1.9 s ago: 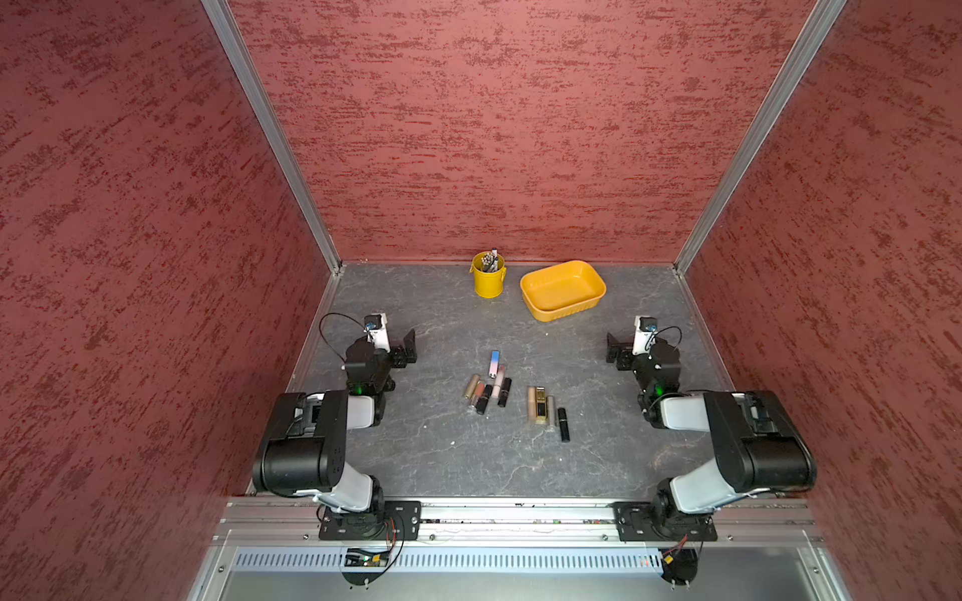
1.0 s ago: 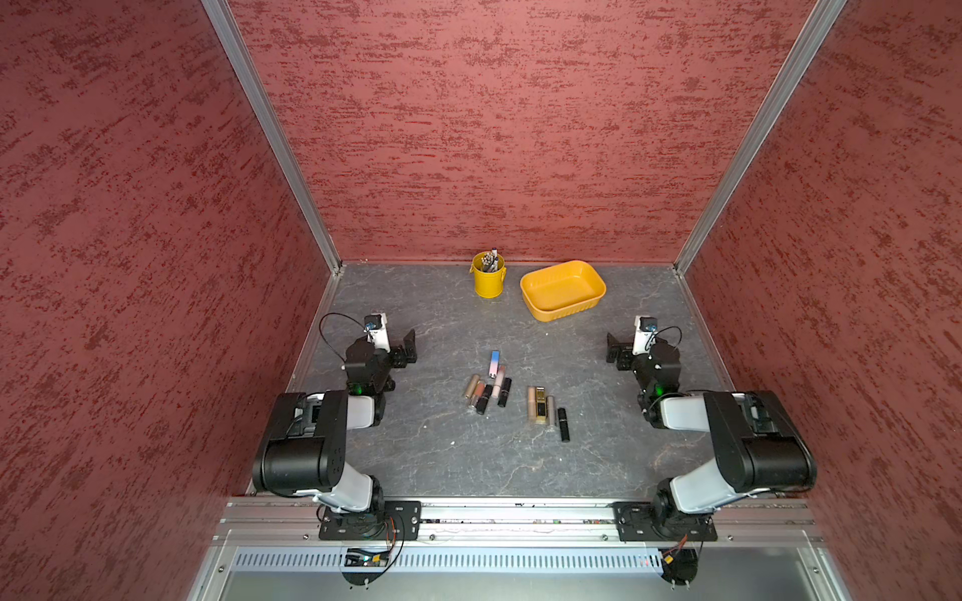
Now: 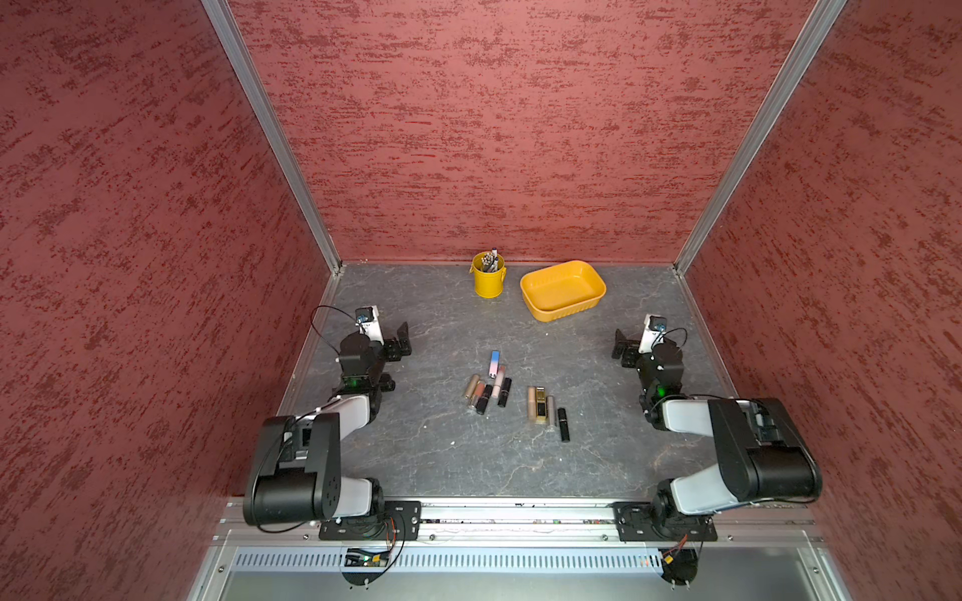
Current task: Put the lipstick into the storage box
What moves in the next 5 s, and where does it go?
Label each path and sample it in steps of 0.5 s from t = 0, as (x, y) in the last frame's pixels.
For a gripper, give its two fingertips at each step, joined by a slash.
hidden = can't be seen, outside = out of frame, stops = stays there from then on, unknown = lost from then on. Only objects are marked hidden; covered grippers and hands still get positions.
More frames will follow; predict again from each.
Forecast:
yellow storage box: (562, 290) (562, 290) (562, 290) (562, 290) (562, 290) (562, 290) (557, 295) (555, 306) (555, 313) (555, 319) (552, 330)
robot's left gripper: (370, 327)/(405, 324) (360, 314)/(396, 305) (408, 326)/(439, 320) (443, 345)/(472, 342) (438, 356)/(467, 350) (429, 369)/(460, 362) (424, 372)/(455, 364) (422, 374)/(453, 366) (422, 377)/(453, 368) (423, 376)/(453, 367) (424, 369)/(455, 363)
robot's right gripper: (620, 331)/(655, 335) (644, 297)/(679, 313) (624, 299)/(654, 319) (586, 310)/(614, 331) (556, 304)/(582, 325) (548, 305)/(573, 324) (549, 315)/(567, 328) (561, 330)/(574, 337) (575, 340)/(578, 341) (598, 329)/(600, 329) (595, 326)/(597, 324)

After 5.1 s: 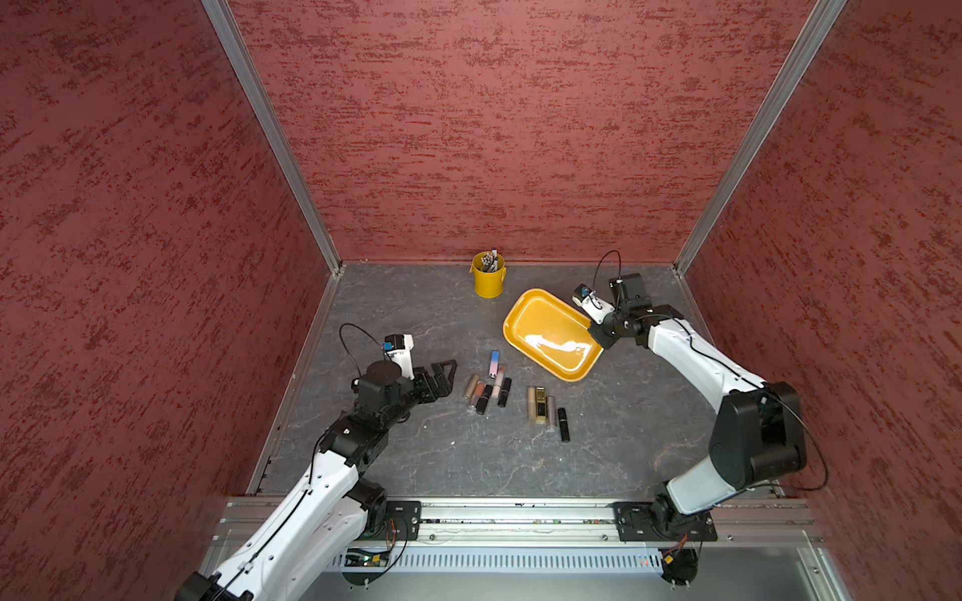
yellow storage box: (552, 334) (550, 347) (550, 353) (550, 353) (550, 353) (542, 353) (531, 353) (523, 352) stops
blue and pink lipstick: (493, 364) (493, 364) (493, 364) (493, 364) (493, 364) (487, 365) (479, 368) stops
robot's left gripper: (424, 369)/(456, 363) (428, 369)/(459, 365) (428, 369)/(460, 365) (472, 339)/(506, 345) (489, 339)/(516, 349) (492, 336)/(510, 344) (479, 349)/(495, 357) (472, 338)/(497, 345) (467, 358)/(492, 358) (466, 393)/(494, 396) (473, 388)/(501, 391)
robot's right gripper: (593, 327)/(595, 325) (584, 332)/(586, 328) (576, 335)/(581, 329) (578, 297)/(594, 297) (599, 371)/(616, 380) (585, 373)/(602, 383) (578, 368)/(594, 377) (571, 342)/(601, 355) (563, 369)/(589, 373) (567, 432)/(590, 431) (560, 432)/(578, 431)

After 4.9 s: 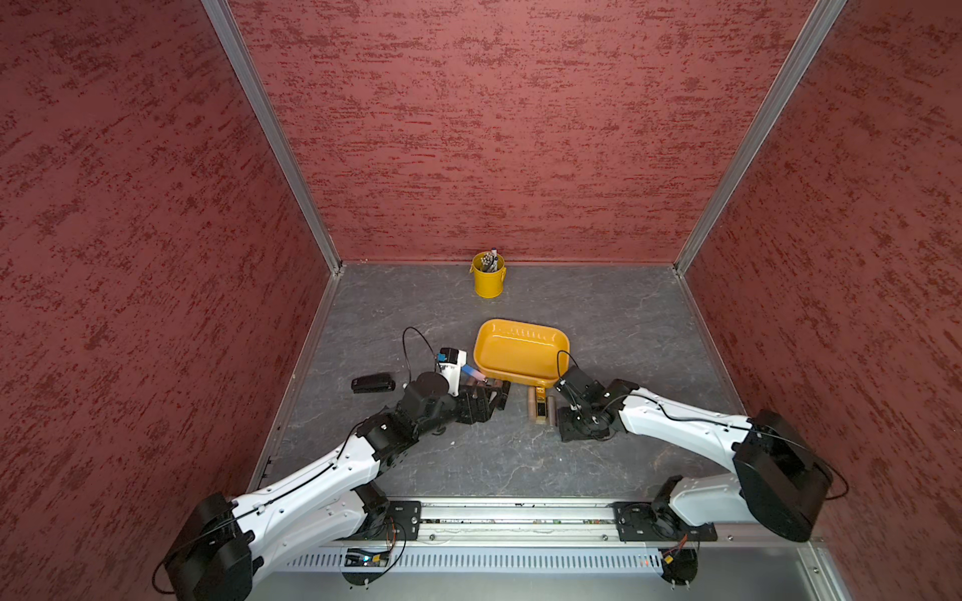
black lipstick: (564, 424) hidden hidden hidden hidden (550, 386) (518, 355) (502, 339) (499, 338) stops
robot's left gripper: (473, 389)/(501, 392) (472, 387)/(500, 390) (471, 387)/(499, 389) (471, 387)/(499, 389) (471, 387)/(500, 389) (475, 385)/(503, 388) (471, 379)/(498, 381) (461, 387)/(489, 385) (455, 390)/(483, 387) (452, 393)/(479, 389) (448, 395)/(476, 391)
robot's right gripper: (561, 432)/(579, 431) (558, 437)/(573, 436) (560, 438)/(573, 437) (561, 434)/(569, 433) (567, 426)/(574, 425) (546, 396)/(552, 396) (515, 362)/(519, 363) (498, 344)/(502, 347) stops

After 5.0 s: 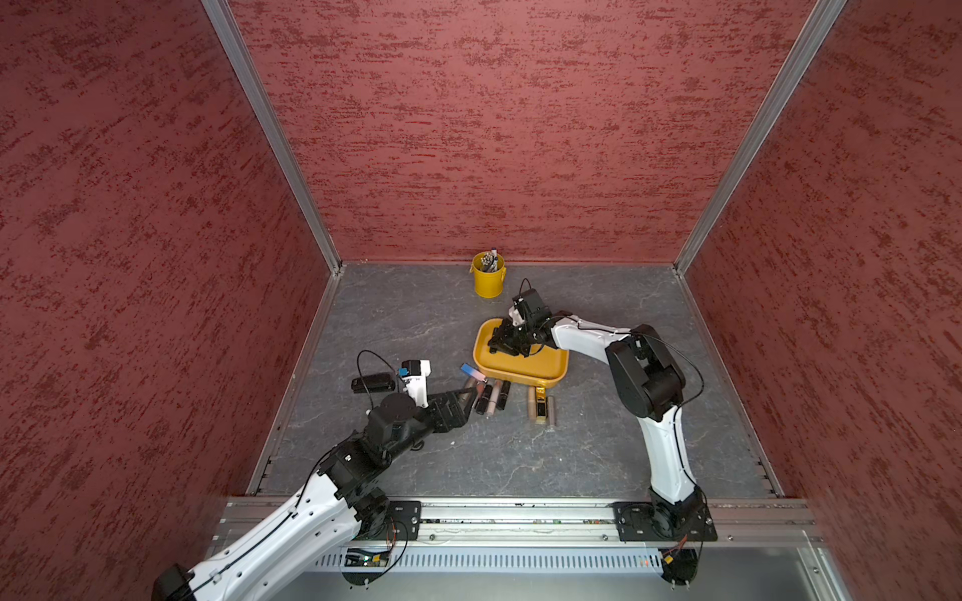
robot's left gripper: (448, 395)/(476, 391) (448, 395)/(475, 391) (449, 395)/(476, 390) (459, 393)/(486, 389) (475, 400)/(504, 400) (480, 395)/(509, 396) (476, 392)/(505, 393) (471, 393)/(501, 393) stops
robot's right gripper: (492, 343)/(497, 346) (488, 343)/(497, 348) (488, 337)/(500, 343) (508, 332)/(524, 337) (561, 398)/(582, 401) (558, 426)/(580, 426) (545, 424)/(566, 423) (544, 423)/(563, 421) (545, 420)/(557, 419) (549, 421)/(558, 421) (556, 414)/(565, 414)

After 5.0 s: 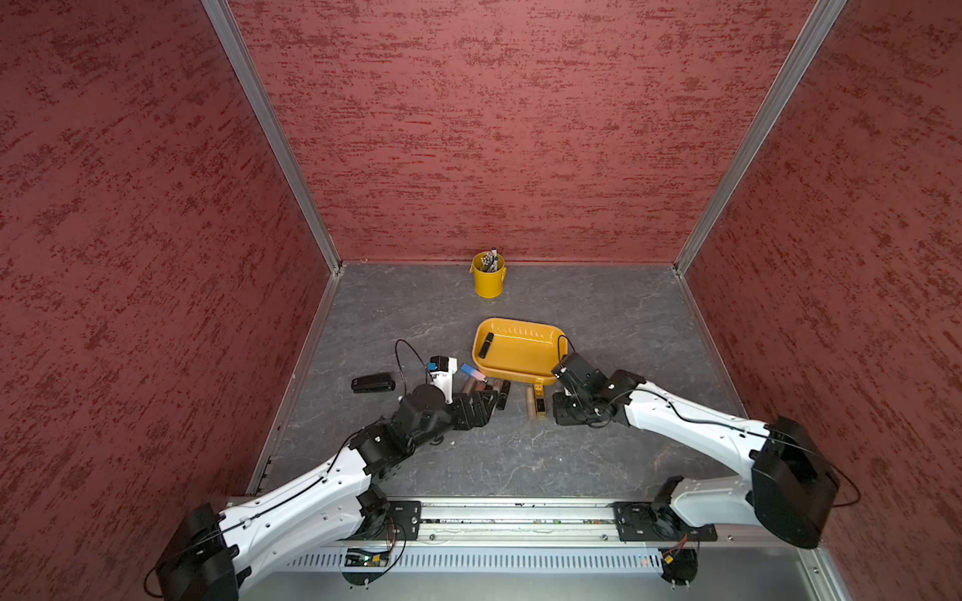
silver lipstick: hidden (552, 394) (536, 371) (520, 342) (503, 332) (500, 337) (496, 343) stops
robot's left gripper: (468, 396)/(497, 395) (469, 395)/(498, 394) (469, 390)/(496, 388) (469, 393)/(495, 391) (477, 406)/(504, 402) (463, 403)/(491, 396) (453, 406)/(480, 396) (450, 407)/(478, 397) (455, 405)/(482, 398) (477, 398)/(506, 396) (483, 396)/(511, 395)
robot's right gripper: (556, 414)/(565, 413) (550, 402)/(558, 403) (531, 378)/(538, 379) (516, 346)/(522, 349) (498, 332)/(504, 336) (497, 336)/(503, 340) (494, 336)/(503, 343) (496, 332)/(507, 340) (513, 332)/(526, 339) (548, 362)/(565, 366) (555, 404)/(573, 406)

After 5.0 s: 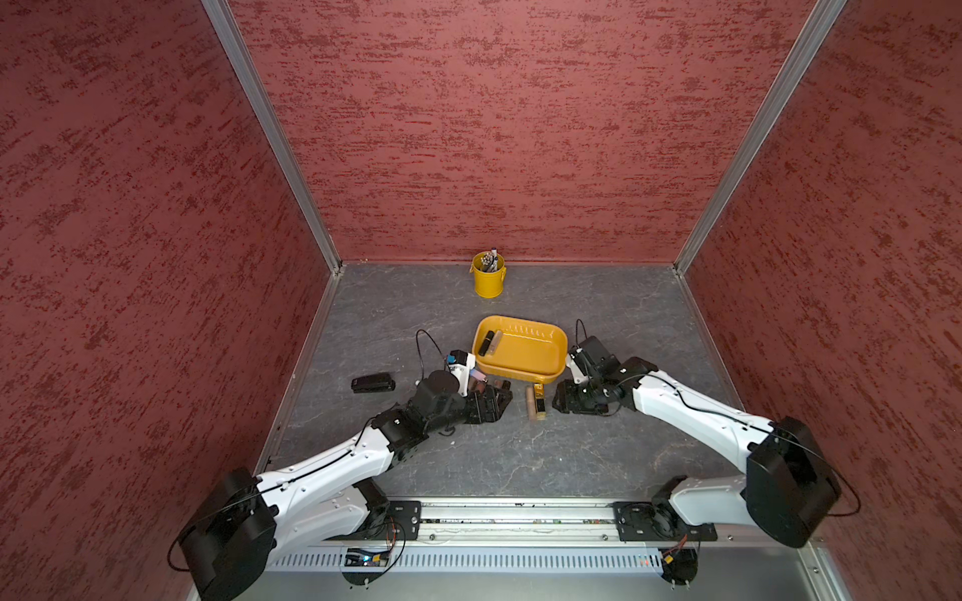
black and gold lipstick: (540, 401) (540, 401) hidden hidden hidden hidden hidden hidden (521, 385) (514, 367) (516, 343)
robot's left gripper: (483, 396)/(512, 396) (482, 396)/(511, 395) (476, 399)/(505, 397) (475, 398)/(504, 396) (474, 399)/(502, 397) (473, 400)/(502, 398) (473, 400)/(502, 397) (475, 399)/(503, 396) (478, 394)/(504, 391) (483, 389)/(506, 386) (491, 380)/(510, 376)
robot's right gripper: (553, 406)/(572, 407) (536, 410)/(555, 409) (532, 408)/(551, 406) (536, 407)/(553, 405) (538, 407)/(552, 406) (540, 409)/(548, 408) (546, 414)/(554, 413) (538, 412)/(546, 412) (520, 401)/(527, 401) (513, 387)/(518, 388) (513, 354)/(518, 356)

